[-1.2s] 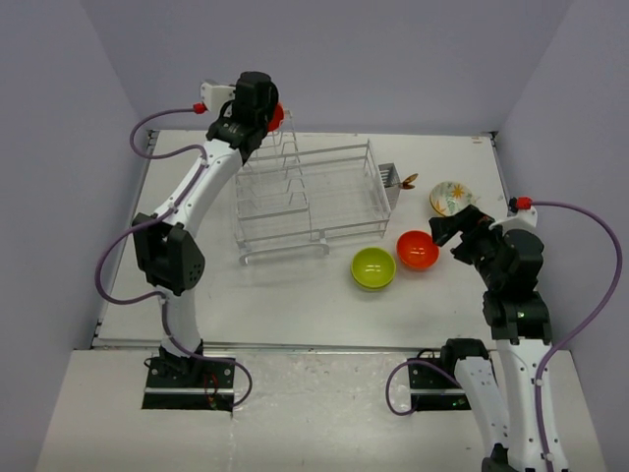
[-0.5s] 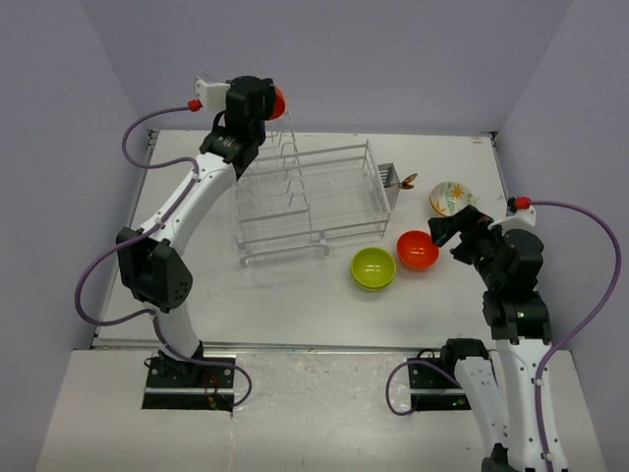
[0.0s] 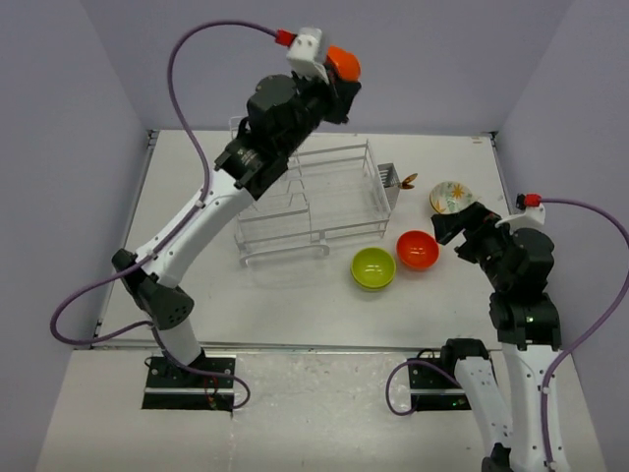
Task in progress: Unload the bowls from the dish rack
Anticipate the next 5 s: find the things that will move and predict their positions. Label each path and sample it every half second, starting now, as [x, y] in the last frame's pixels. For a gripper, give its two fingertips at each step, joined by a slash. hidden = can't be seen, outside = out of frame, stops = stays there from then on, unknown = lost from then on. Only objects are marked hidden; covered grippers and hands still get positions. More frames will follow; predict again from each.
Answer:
orange bowl: [341, 66] [340, 252] [350, 282] [357, 282] [382, 257] [407, 244] [418, 242] stops
robot's left gripper: [358, 85]/[358, 85] [341, 281]/[341, 281] [337, 319]/[337, 319] [346, 317]/[346, 317] [336, 263]/[338, 304] [199, 211]/[244, 222] [177, 224]/[222, 225] [207, 210]/[252, 213] [136, 189]/[177, 173] [135, 231]/[175, 216] [143, 237]/[181, 223]
robot's right gripper: [435, 215]/[465, 229] [426, 210]/[453, 220] [368, 263]/[390, 261] [365, 286]/[366, 286] [395, 260]/[396, 260] [444, 244]/[445, 244] [432, 246]/[437, 250] [434, 218]/[462, 237] [465, 207]/[506, 221] [464, 228]/[505, 239] [461, 227]/[502, 237]

